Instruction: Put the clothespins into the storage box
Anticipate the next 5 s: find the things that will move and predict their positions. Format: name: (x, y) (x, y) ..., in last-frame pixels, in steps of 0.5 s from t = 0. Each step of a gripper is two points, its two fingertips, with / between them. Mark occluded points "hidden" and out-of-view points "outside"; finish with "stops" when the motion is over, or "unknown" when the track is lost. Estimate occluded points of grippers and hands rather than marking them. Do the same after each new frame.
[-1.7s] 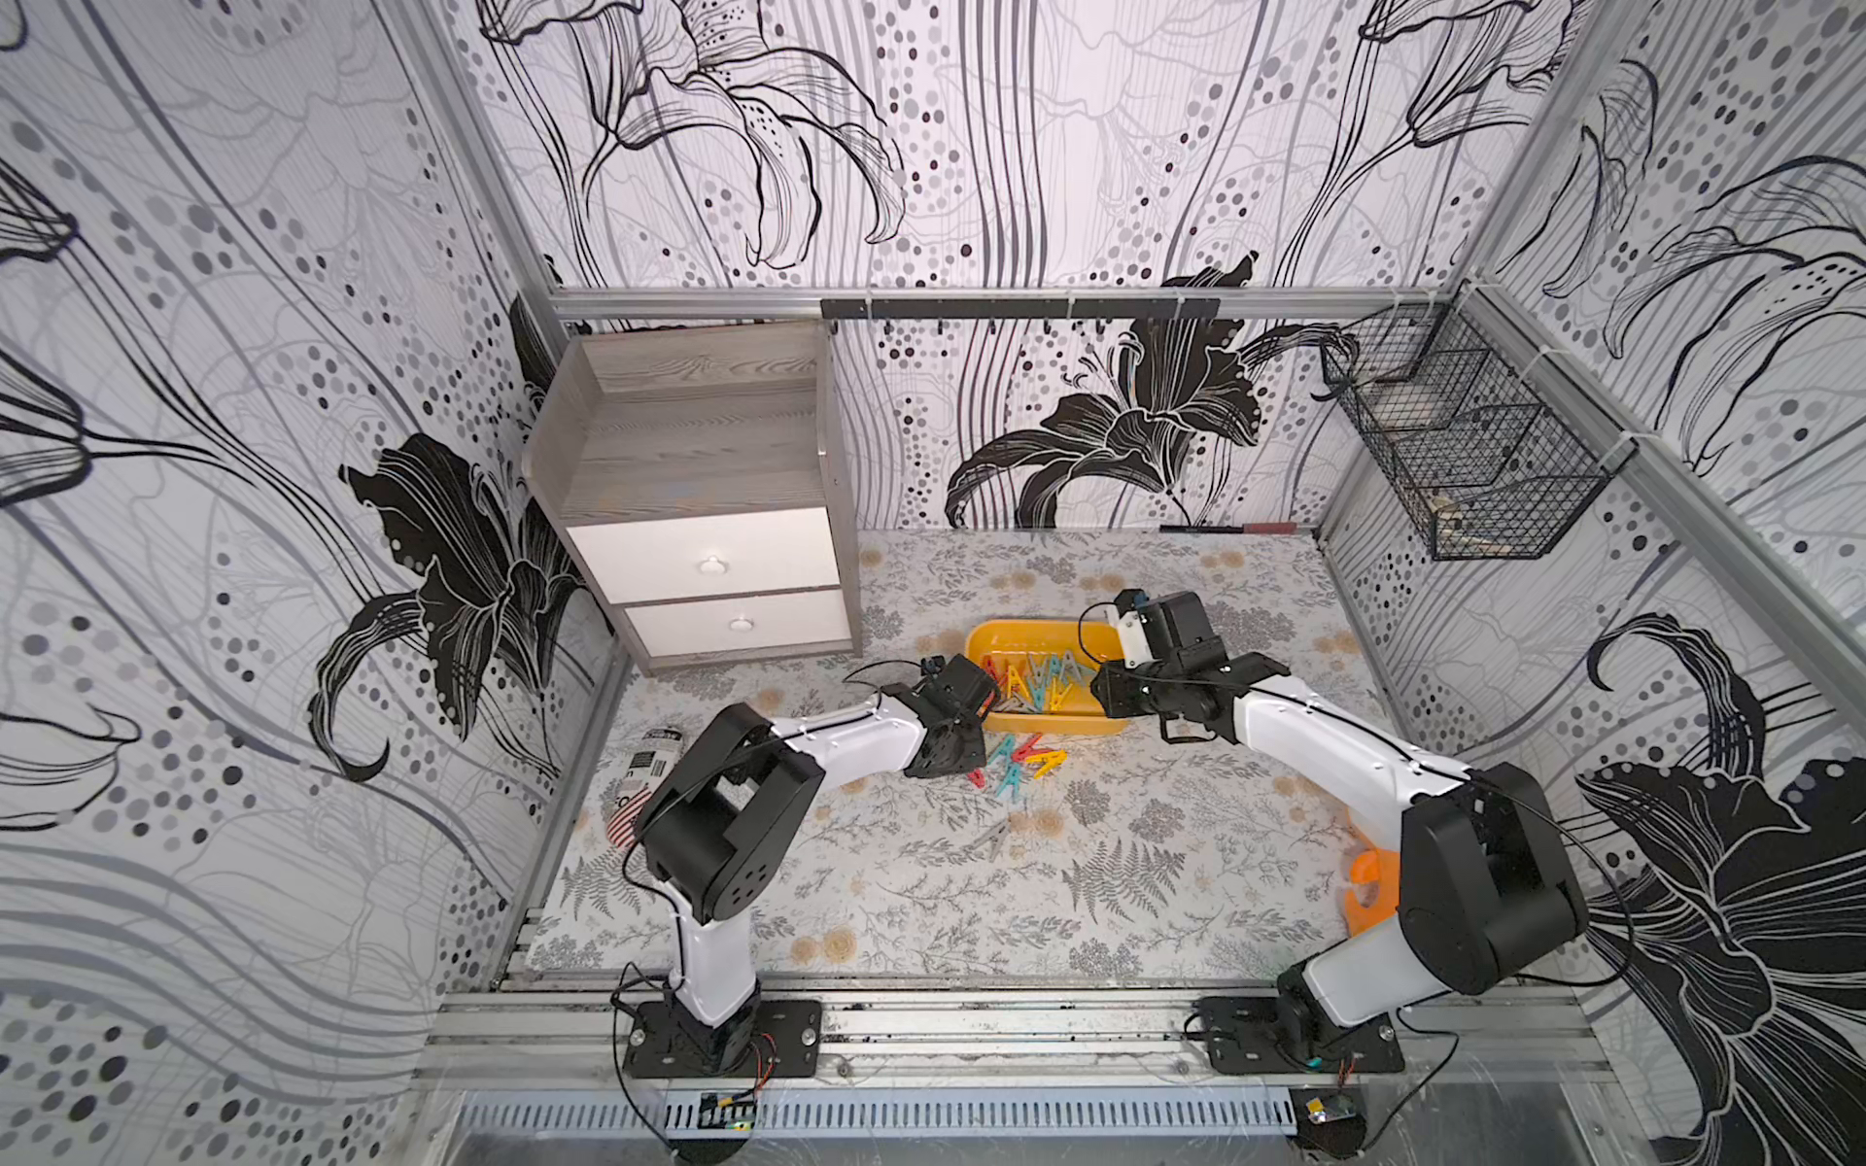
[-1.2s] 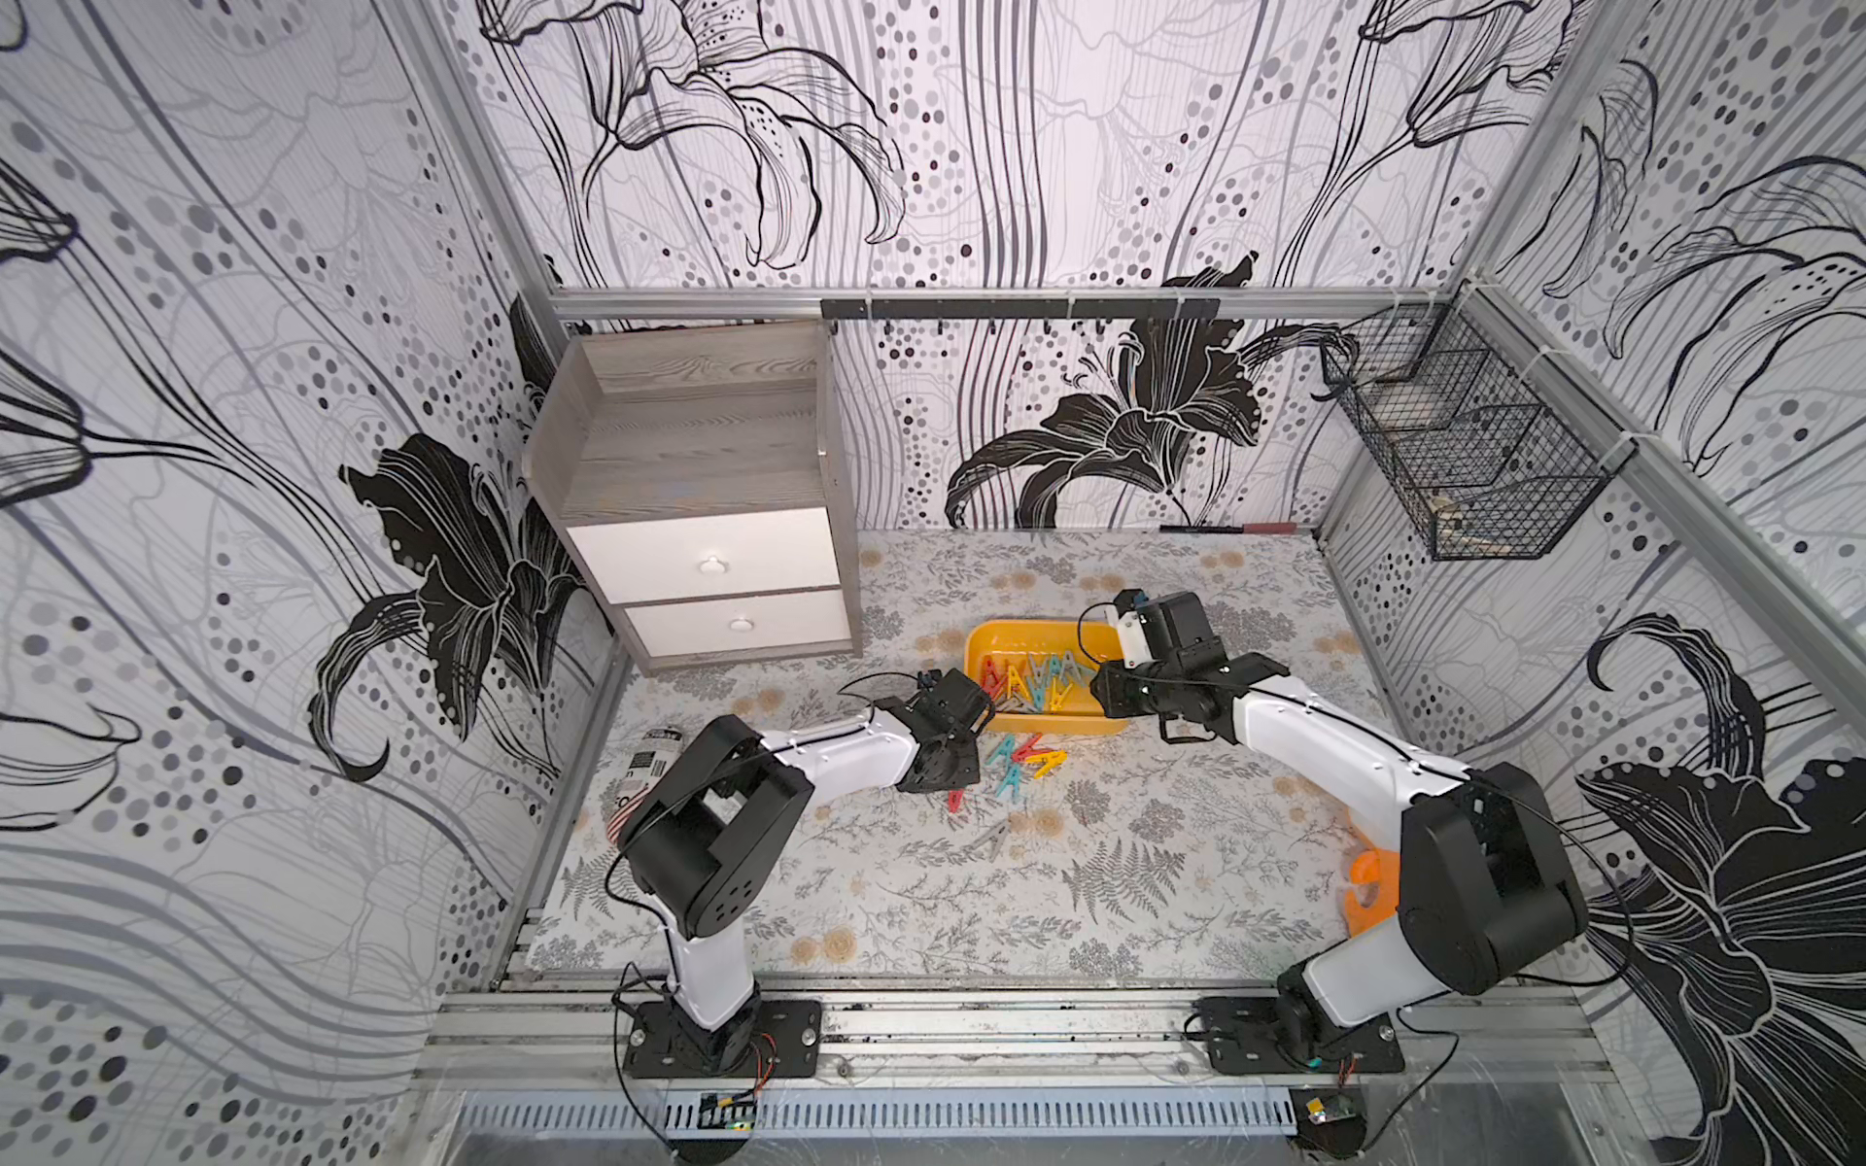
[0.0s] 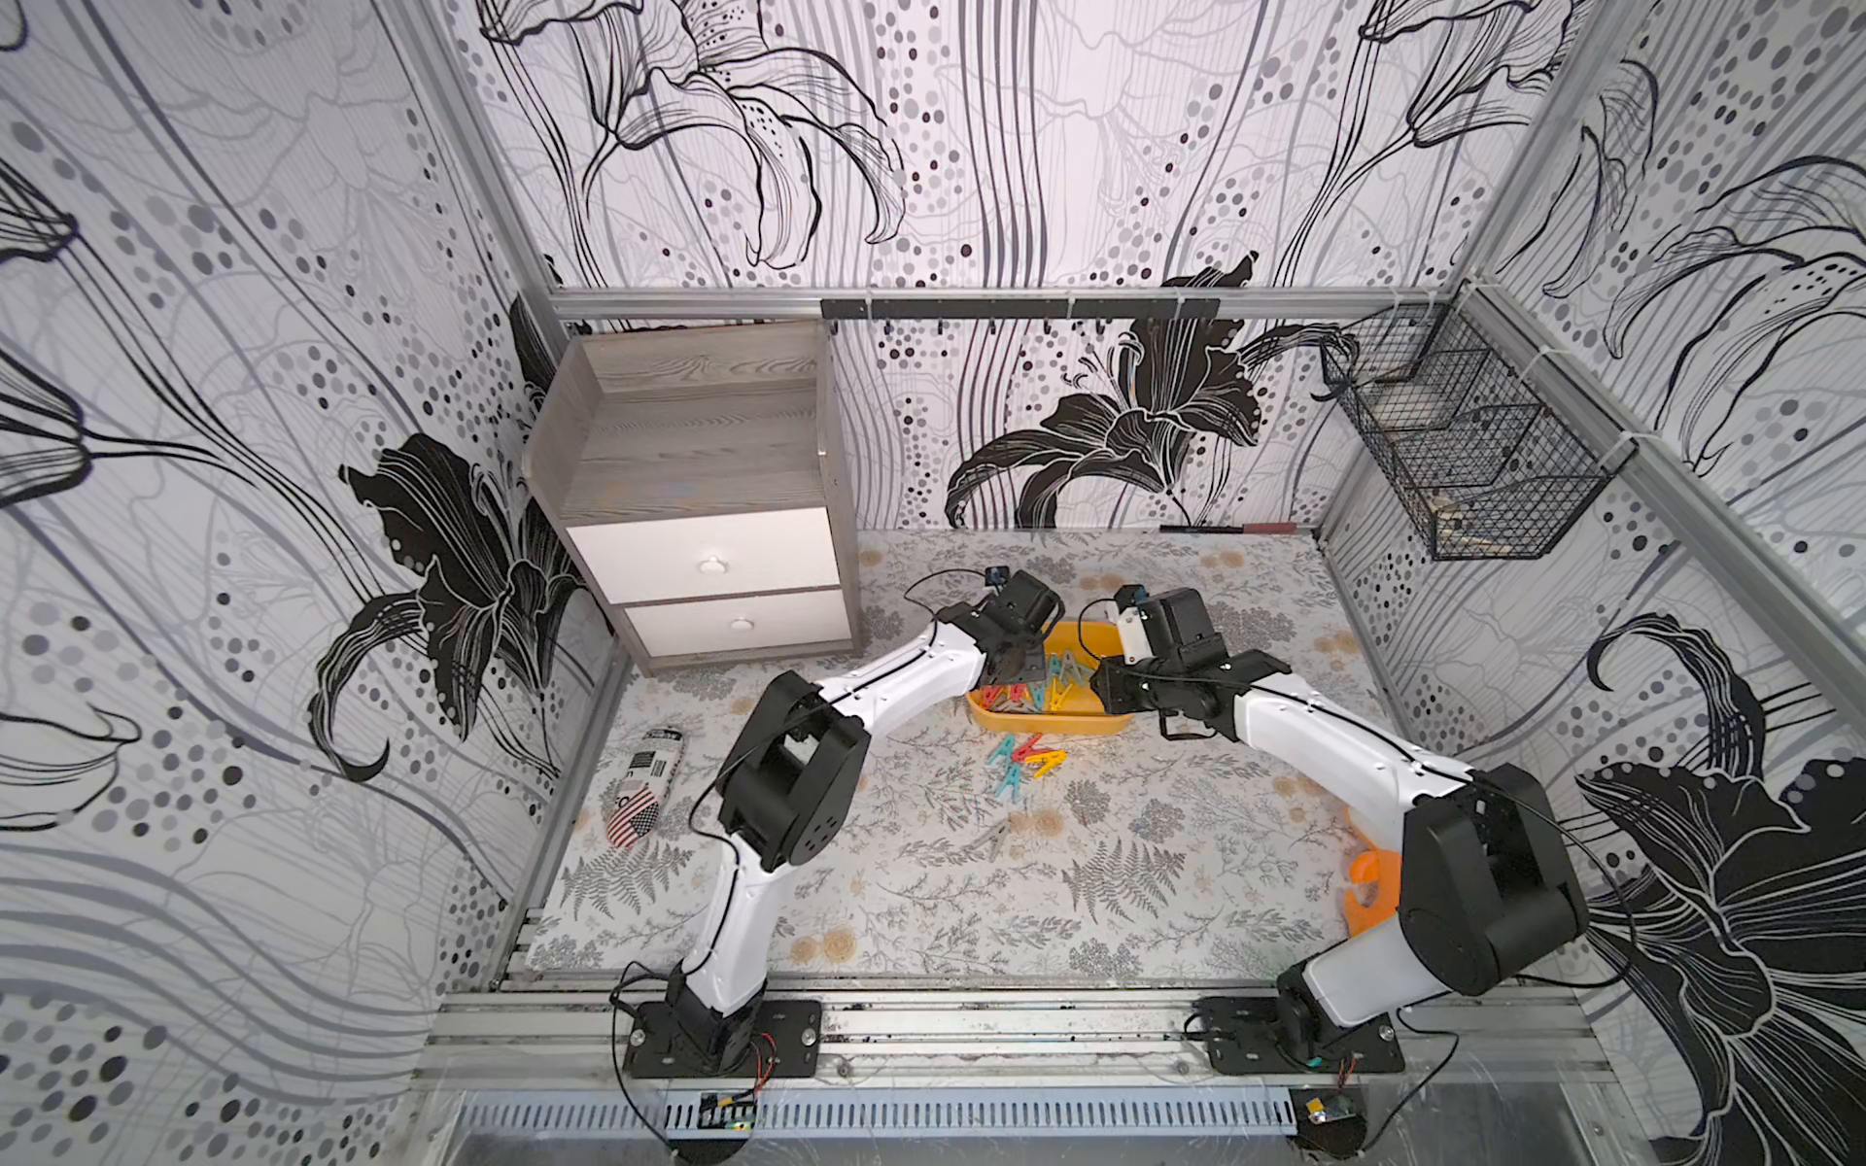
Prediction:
teal clothespin: (1012, 781) (1012, 781) (1012, 781) (1012, 781) (1012, 781) hidden hidden (1038, 694) stops
robot's left gripper: (1006, 657)/(1008, 657) (983, 653)/(987, 653) (981, 649)/(997, 649) (920, 623)/(942, 619) (875, 727)/(897, 723) (873, 716)/(894, 710) (869, 715)/(891, 709) (872, 721)/(894, 715) (912, 756)/(935, 753) (939, 766)/(961, 768) (967, 749)/(987, 754)
robot's right gripper: (1092, 684)/(1110, 682) (1093, 682)/(1111, 680) (1099, 680)/(1118, 679) (1032, 739)/(1051, 731) (1005, 806)/(1026, 798) (1010, 799)/(1022, 795) (1028, 786)/(1032, 785) (1057, 649)/(1060, 649) (1040, 675)/(1044, 674) (1037, 678)/(1048, 676) (1053, 643)/(1067, 640)

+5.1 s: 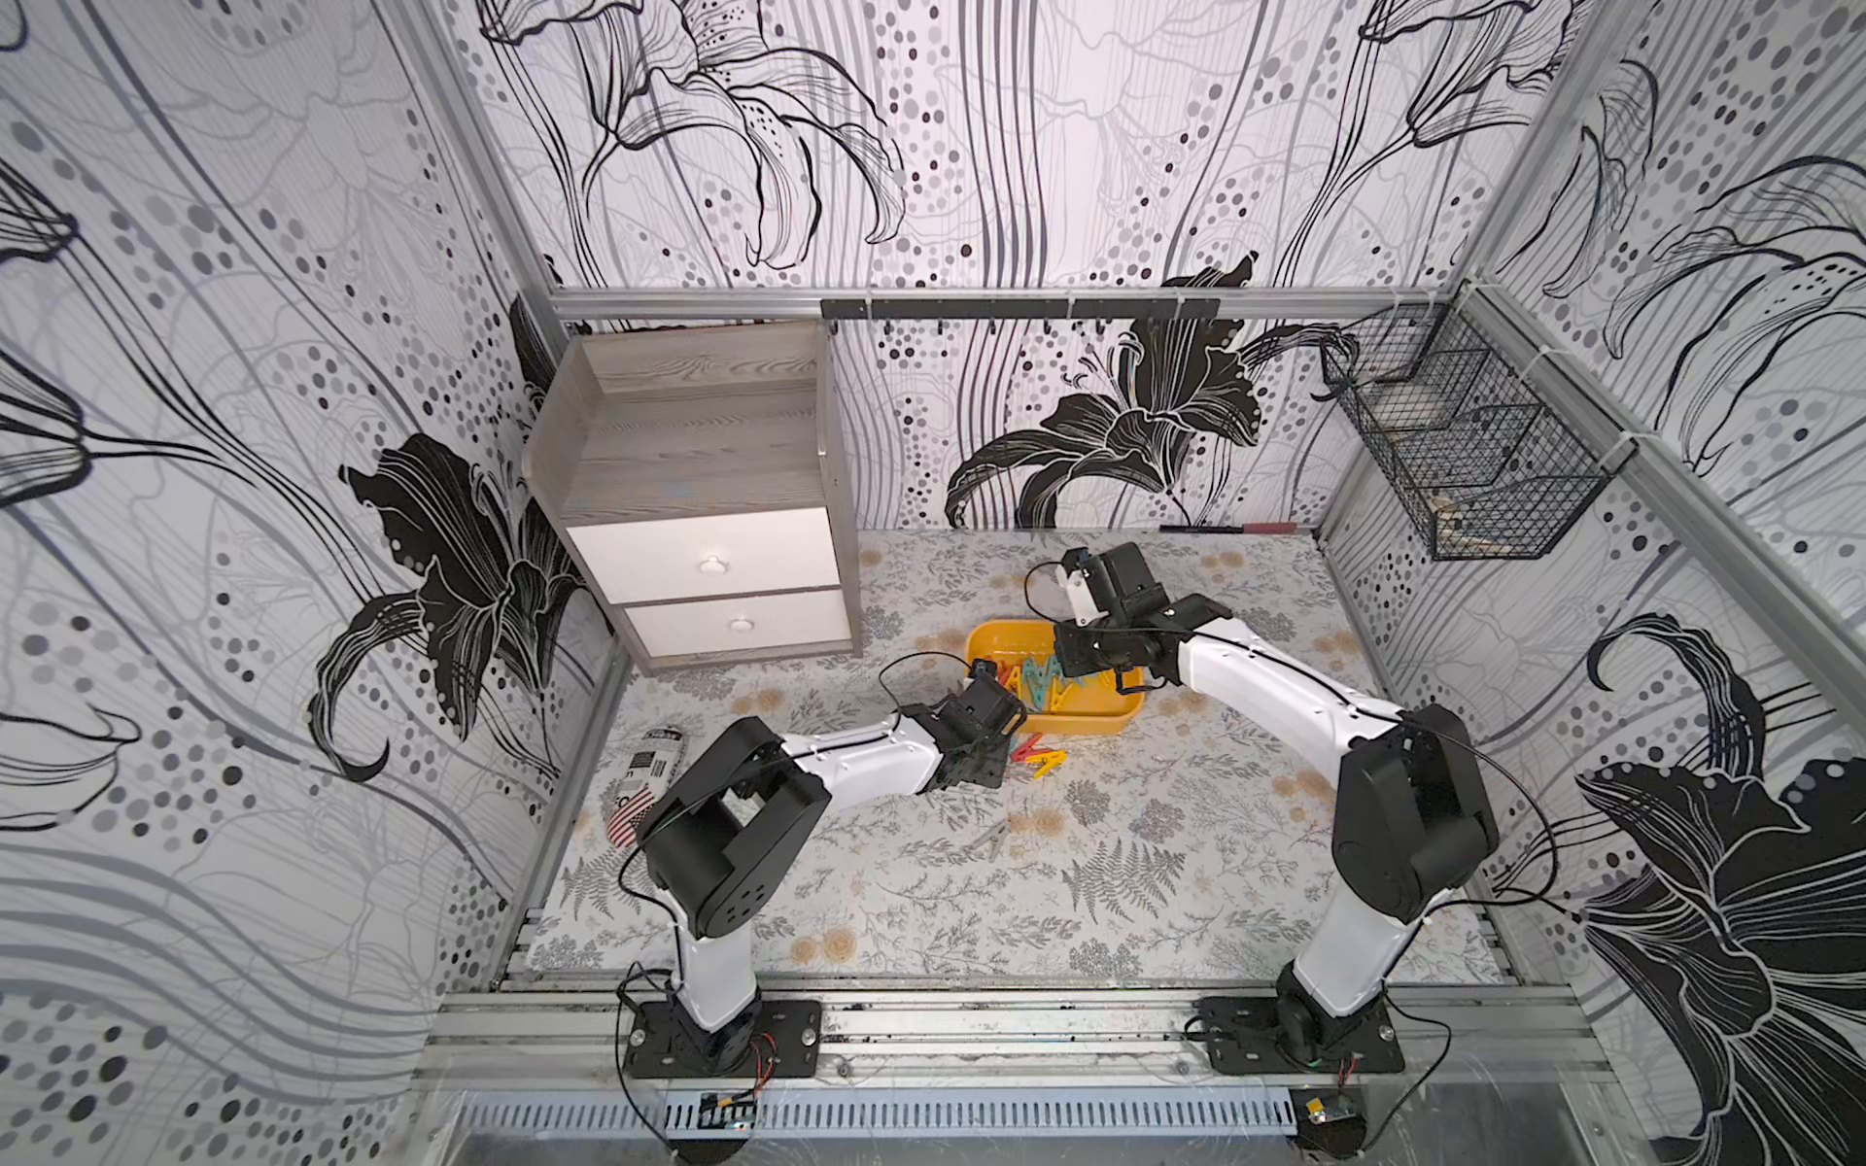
teal clothespin: hidden hidden hidden hidden (971, 764) (971, 764) (971, 764) hidden hidden hidden (1006, 691)
robot's left gripper: (968, 751)/(989, 757) (977, 744)/(996, 753) (992, 750)/(1001, 755) (980, 766)/(986, 769) (1026, 671)/(1032, 673) (962, 684)/(980, 686) (933, 765)/(960, 773) (938, 781)/(962, 790) (961, 769)/(969, 772) (966, 747)/(968, 747) (1001, 646)/(1003, 646)
robot's right gripper: (1059, 649)/(1073, 646) (1064, 662)/(1079, 659) (1065, 665)/(1079, 662) (1066, 672)/(1081, 669) (1073, 663)/(1095, 660) (1073, 686)/(1095, 683) (1055, 703)/(1076, 698) (1052, 693)/(1074, 688) (1053, 693)/(1075, 688) (1059, 689)/(1081, 684) (1084, 672)/(1109, 669)

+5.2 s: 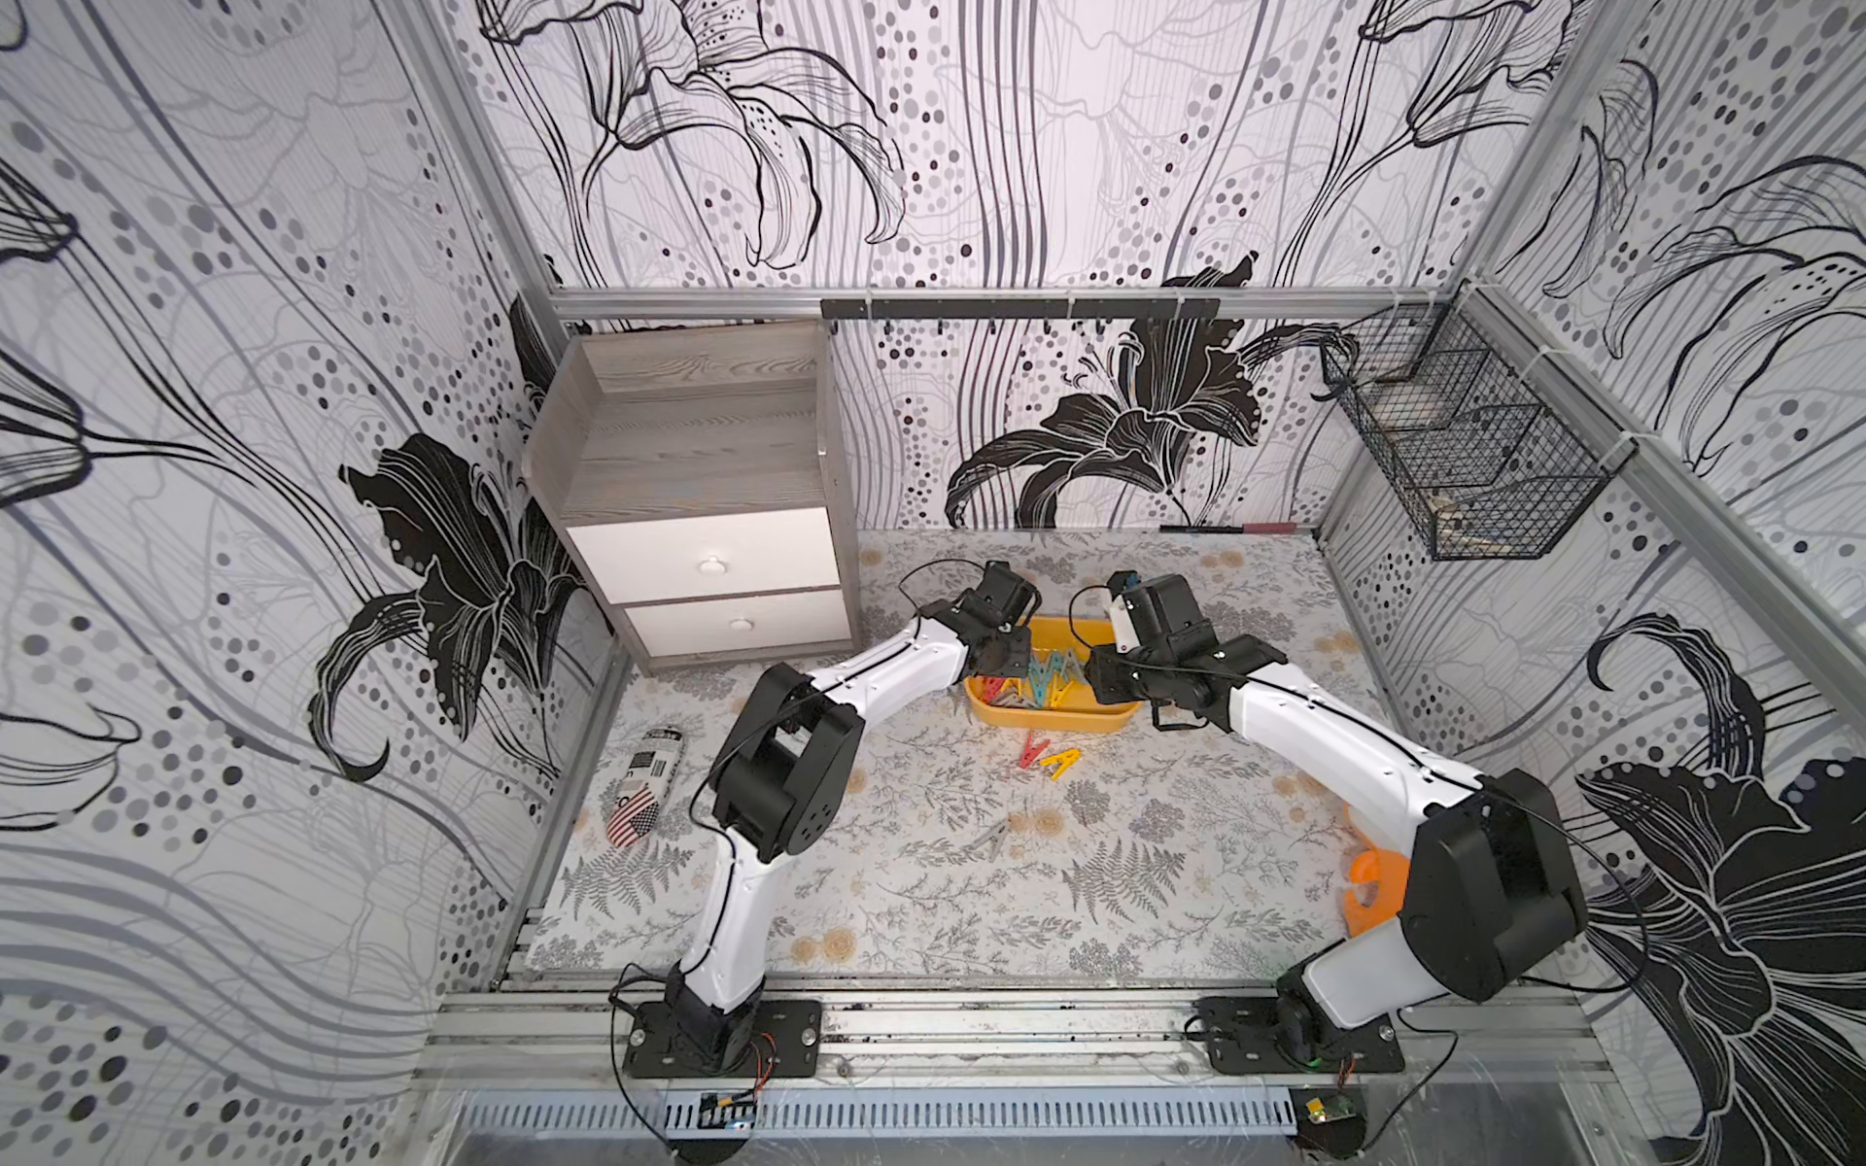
robot's left gripper: (1000, 652)/(1001, 652) (993, 662)/(999, 663) (986, 652)/(1003, 654) (964, 627)/(987, 627) (902, 726)/(927, 725) (903, 722)/(929, 721) (905, 717)/(931, 716) (907, 714)/(933, 712) (900, 711)/(926, 709) (905, 713)/(930, 711) (943, 740)/(969, 741)
robot's right gripper: (1086, 672)/(1111, 670) (1087, 671)/(1112, 669) (1086, 675)/(1111, 672) (1088, 695)/(1115, 693) (1059, 780)/(1087, 777) (1050, 786)/(1079, 787) (1053, 771)/(1078, 773) (1074, 770)/(1079, 770) (1084, 764)/(1087, 764) (1095, 661)/(1098, 660) (1089, 672)/(1093, 672)

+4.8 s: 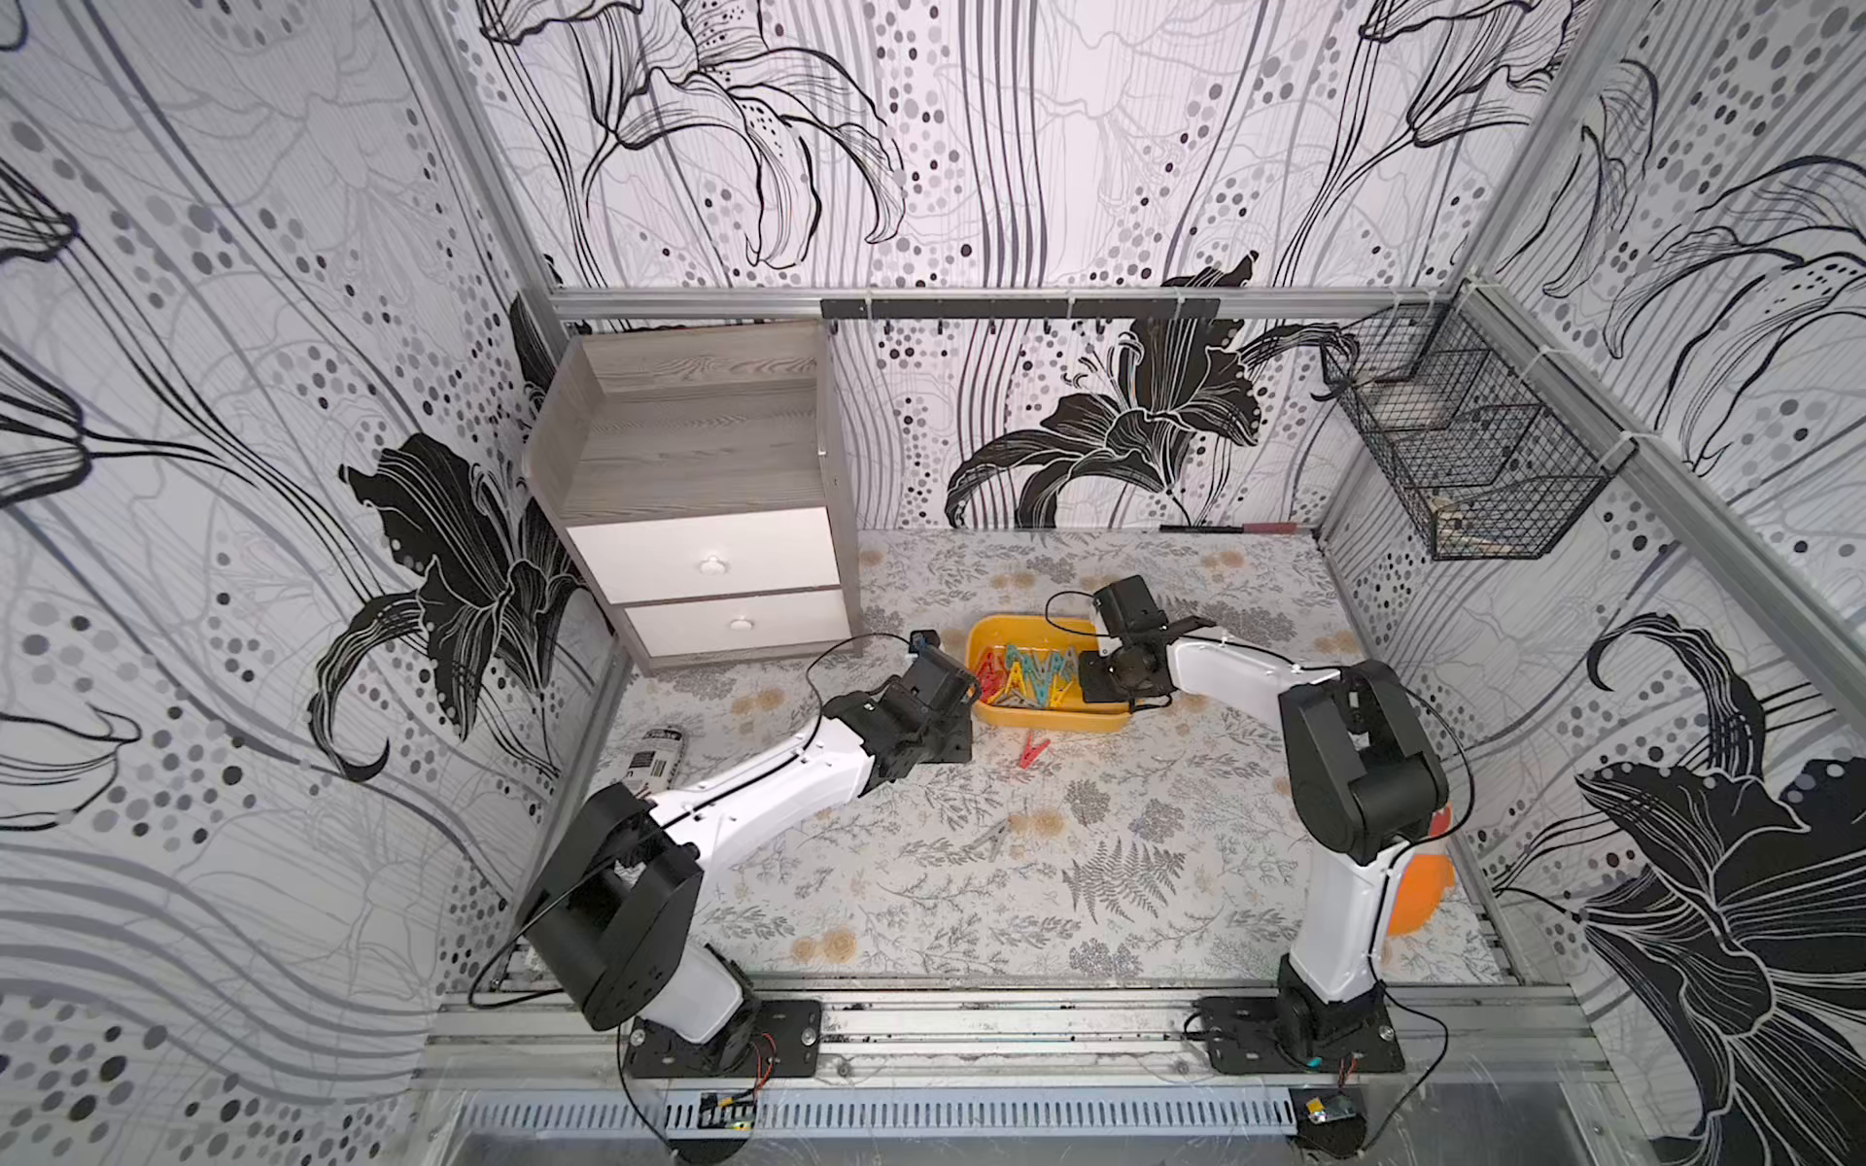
robot's left gripper: (934, 730)/(960, 730) (949, 764)/(975, 767) (957, 828)/(984, 837) (961, 852)/(986, 864) (979, 842)/(1001, 853) (1003, 835)/(1007, 838) (1033, 662)/(1039, 663) (1002, 660)/(1008, 661) (985, 665)/(999, 667) (964, 602)/(984, 600) (914, 673)/(936, 671)
robot's right gripper: (1095, 685)/(1097, 685) (1084, 673)/(1096, 673) (1097, 630)/(1124, 629) (1100, 654)/(1127, 653) (1101, 668)/(1128, 667) (1103, 670)/(1129, 669) (1103, 674)/(1130, 673) (1099, 681)/(1126, 680) (1063, 697)/(1089, 694) (1050, 725)/(1076, 724) (1041, 748)/(1066, 752)

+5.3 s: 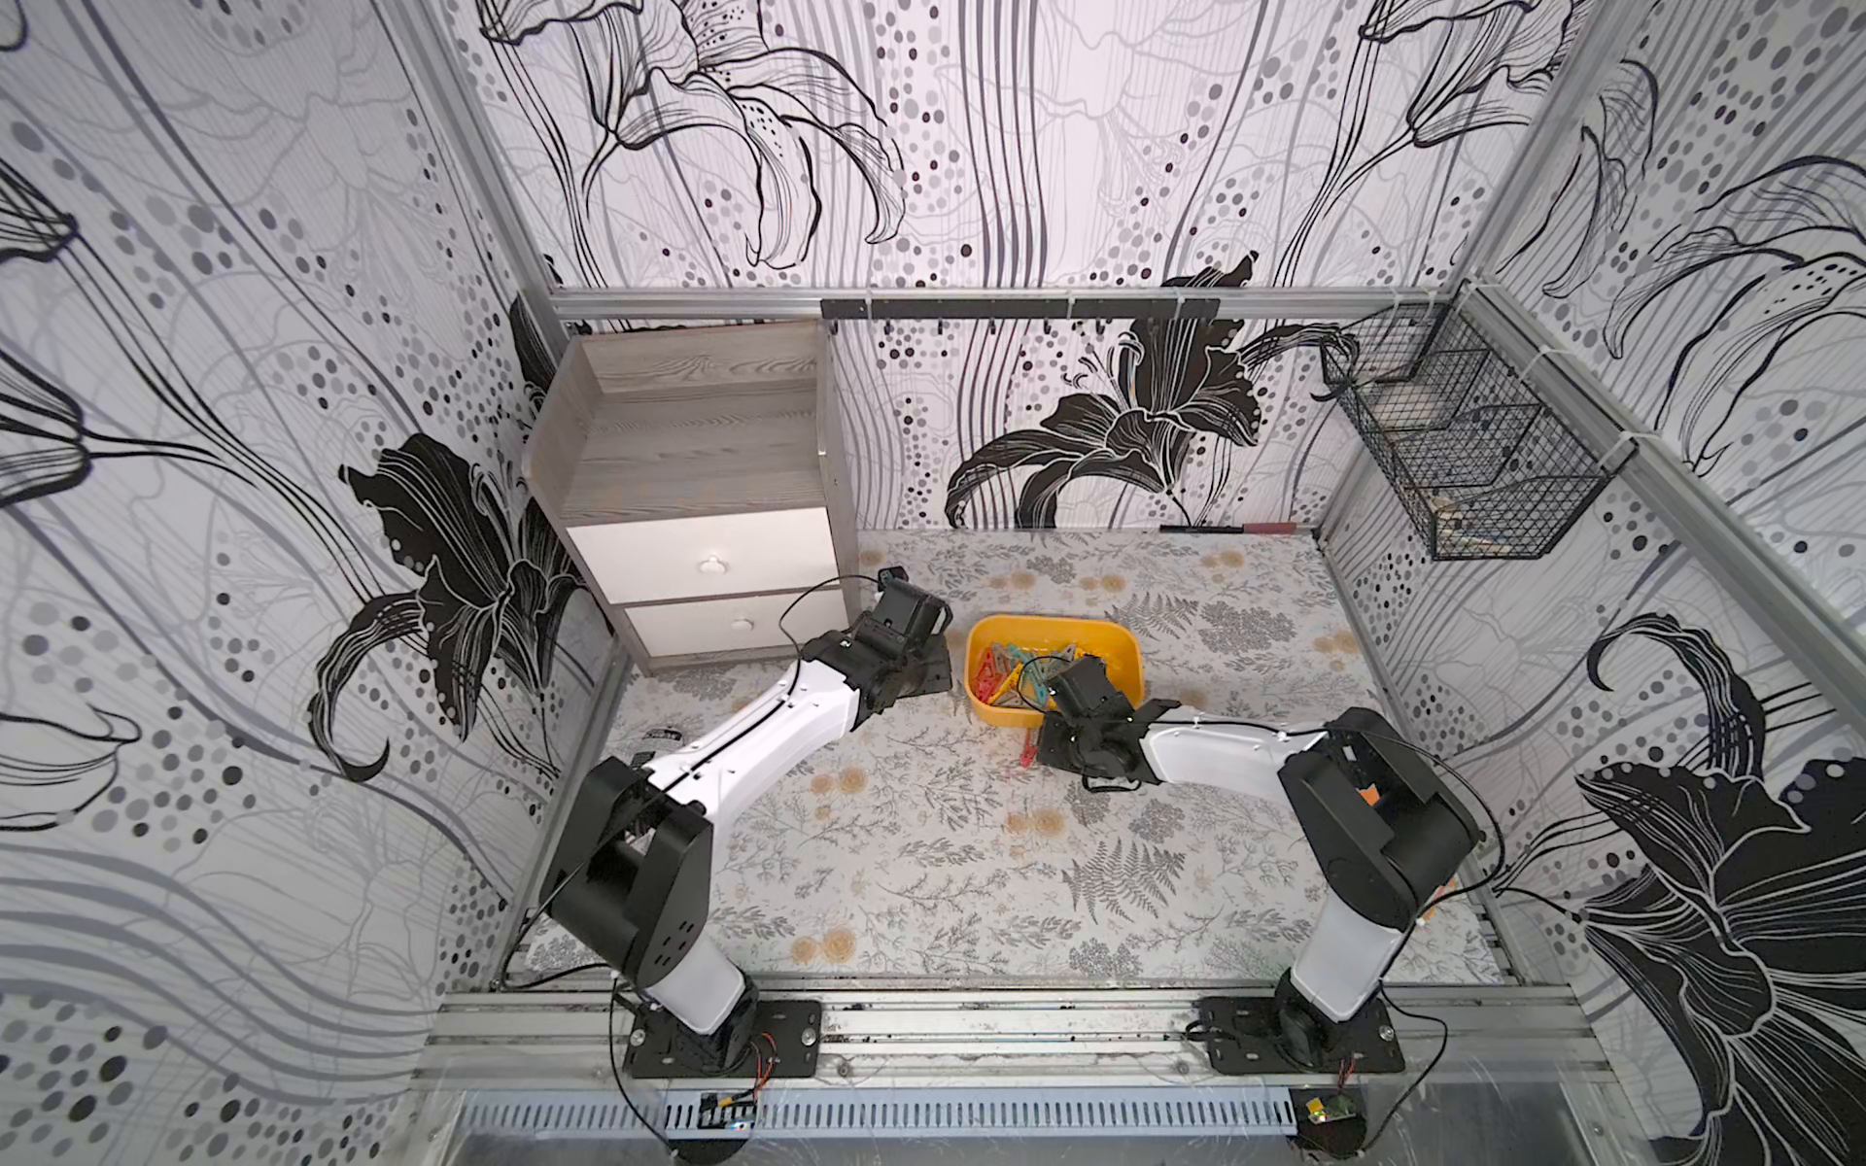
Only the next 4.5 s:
red clothespin: (1032, 752) (1032, 752) (1038, 752) (1055, 749) (1061, 665) hidden hidden (1041, 670) stops
robot's left gripper: (914, 664)/(935, 662) (910, 663)/(932, 660) (903, 656)/(924, 653) (900, 655)/(921, 652) (897, 664)/(918, 661) (900, 673)/(921, 671) (901, 671)/(923, 668) (898, 666)/(924, 662) (784, 659)/(853, 638) (697, 707)/(769, 688)
robot's right gripper: (1044, 745)/(1064, 750) (1034, 735)/(1053, 742) (1039, 733)/(1044, 735) (1058, 720)/(1061, 721) (1060, 631)/(1062, 632) (1044, 656)/(1048, 656) (1047, 638)/(1066, 638) (1114, 653)/(1168, 655) (1183, 683)/(1258, 683) (1206, 703)/(1278, 705)

